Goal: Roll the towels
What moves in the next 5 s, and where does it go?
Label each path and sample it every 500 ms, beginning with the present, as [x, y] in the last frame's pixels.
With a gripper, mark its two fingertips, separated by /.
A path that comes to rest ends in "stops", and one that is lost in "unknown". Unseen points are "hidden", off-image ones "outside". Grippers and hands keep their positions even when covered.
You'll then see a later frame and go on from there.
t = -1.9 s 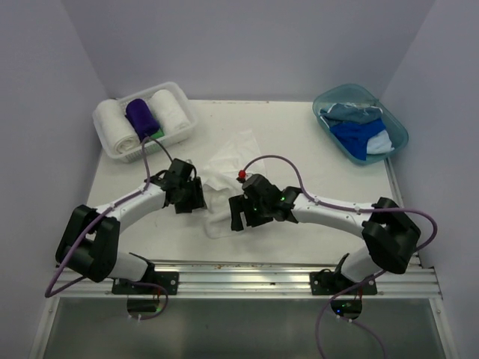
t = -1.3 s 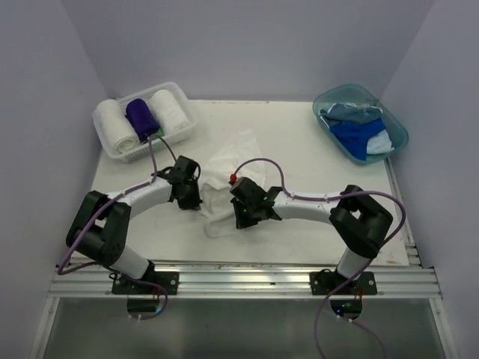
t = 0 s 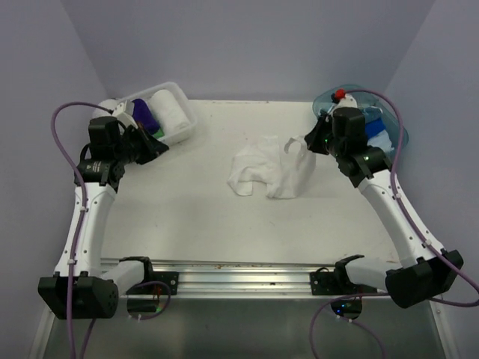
white towel: [274, 169] [275, 171] [276, 172] [239, 129] [227, 150] [234, 191] [233, 190] [224, 165] [231, 157] [243, 174] [243, 179]
robot's left gripper: [168, 147]/[168, 147] [215, 181]/[232, 179] [236, 179]/[236, 179] [167, 100]/[167, 100] [178, 136]/[178, 136] [186, 156]/[186, 156] [186, 156]/[186, 156] [186, 145]/[186, 145] [165, 107]/[165, 107] [173, 141]/[173, 141] [173, 155]/[173, 155]
robot's right gripper: [307, 137]/[307, 137] [316, 150]/[316, 150] [324, 151]/[324, 151] [330, 109]/[330, 109] [328, 142]/[349, 148] [262, 170]/[281, 168] [250, 185]/[263, 182] [264, 159]/[264, 159] [305, 151]/[305, 151] [299, 193]/[313, 195] [272, 141]/[286, 142]

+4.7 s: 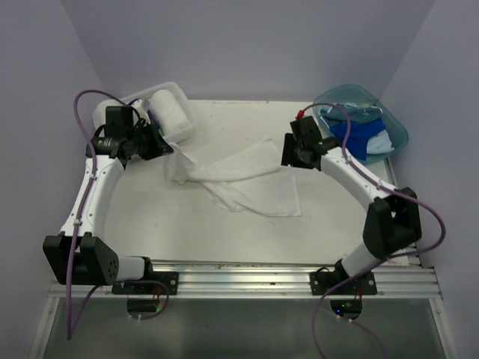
white towel: [243, 179] [243, 179] [243, 179] [244, 174] [241, 147] [235, 145] [236, 154] stops
robot's left gripper: [172, 150]/[172, 150] [173, 156]/[173, 156] [173, 156]/[173, 156] [172, 157]/[172, 157] [170, 136]/[170, 136] [157, 132]/[157, 132] [157, 192]/[174, 185] [141, 215]/[156, 201] [152, 223]/[161, 207] [153, 214]/[158, 201] [153, 208]/[157, 199]
robot's right gripper: [285, 162]/[298, 164] [267, 138]/[281, 139] [262, 143]/[272, 144] [268, 144]/[268, 144] [284, 102]/[284, 102] [341, 115]/[341, 115] [330, 178]/[345, 186] [309, 177]/[324, 183] [303, 181]/[317, 187] stops

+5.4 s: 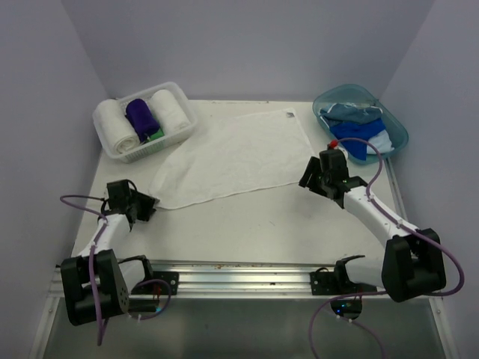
white towel: [237, 157] [237, 156] [237, 156] [238, 156] [248, 164] [249, 179] [249, 179] [249, 179] [250, 179] [250, 179] [243, 162]
robot's left gripper: [154, 208]/[157, 200] [153, 196]/[153, 196] [154, 196]/[154, 196] [153, 188]/[153, 188] [150, 181]/[150, 180] [145, 211]/[155, 197] [149, 218]/[159, 205] [161, 204]/[161, 204] [154, 194]/[154, 194] [156, 196]/[156, 196] [139, 137]/[139, 137]
robot's right gripper: [301, 182]/[315, 187] [310, 179]/[324, 188] [311, 170]/[321, 179] [316, 168]/[316, 168] [334, 186]/[334, 186] [332, 202]/[340, 209] [330, 202]/[338, 209] [326, 202]/[339, 213] [334, 207]/[347, 218] [333, 210]/[333, 211] [357, 150]/[357, 150]

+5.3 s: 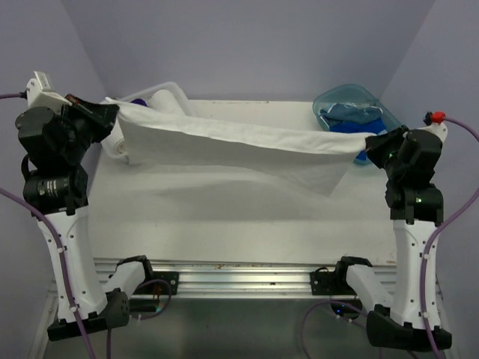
white towel: [239, 150] [242, 176] [241, 197] [237, 202] [238, 186] [238, 179] [239, 186] stops
robot's left gripper: [115, 106]/[115, 106] [95, 123]/[95, 123] [102, 134]/[102, 134] [145, 166]/[145, 166] [146, 147]/[146, 147] [148, 150]/[148, 150] [152, 185]/[152, 185] [153, 199]/[153, 199] [155, 205]/[155, 205] [154, 205]/[154, 205] [148, 207]/[158, 199]
robot's right gripper: [371, 138]/[371, 138] [408, 151]/[408, 151] [386, 166]/[386, 166] [333, 171]/[333, 171] [327, 135]/[327, 135] [327, 141]/[327, 141] [335, 171]/[335, 171] [337, 176]/[337, 176] [335, 182]/[335, 182] [335, 181]/[335, 181] [331, 174]/[342, 180]

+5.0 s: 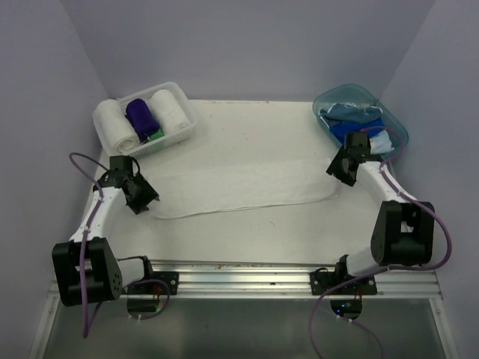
white towel: [239, 188] [239, 188] [240, 188] [241, 189] [235, 193] [223, 200] [223, 200] [223, 200] [224, 200] [225, 199] [228, 198]
robot's left gripper: [148, 207]/[158, 199] [162, 188]/[169, 182] [164, 186]/[169, 182] [164, 178]/[171, 174] [166, 198]/[172, 194] [146, 198]/[151, 193] [148, 196]/[154, 191] [149, 196]/[154, 191] [149, 196]/[155, 191] [151, 196]/[156, 191] [144, 188]/[152, 183]
robot's right gripper: [331, 174]/[342, 180] [316, 159]/[319, 160] [316, 163]/[319, 164] [326, 173]/[329, 174] [321, 194]/[325, 196] [319, 202]/[325, 204] [304, 208]/[320, 214] [298, 209]/[313, 215] [303, 202]/[315, 207] [301, 211]/[312, 215] [308, 204]/[319, 207]

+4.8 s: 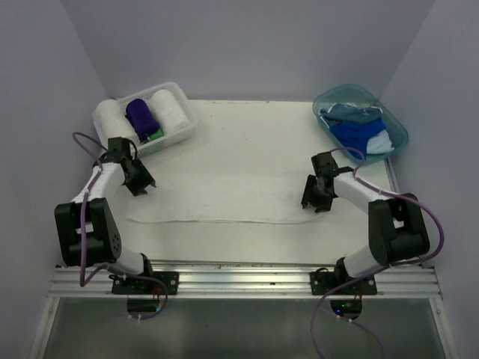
white towel: [227, 198] [231, 197] [231, 196] [234, 193] [242, 193] [242, 193] [242, 193] [230, 191] [232, 189] [237, 189] [241, 190]
robot's left gripper: [147, 192]/[154, 186] [135, 196]/[148, 188] [132, 211]/[144, 203] [133, 208]/[148, 198] [139, 206]/[152, 197] [148, 207]/[155, 202] [152, 199]/[152, 199] [133, 169]/[133, 169] [158, 156]/[158, 156] [185, 152]/[185, 152] [190, 149]/[190, 149]
robot's right gripper: [305, 207]/[316, 210] [309, 199]/[322, 204] [300, 194]/[312, 199] [307, 188]/[319, 195] [308, 188]/[321, 195] [307, 188]/[319, 195] [309, 189]/[322, 195] [312, 189]/[323, 194] [300, 192]/[304, 194] [304, 192]/[310, 194] [308, 195]/[312, 196]

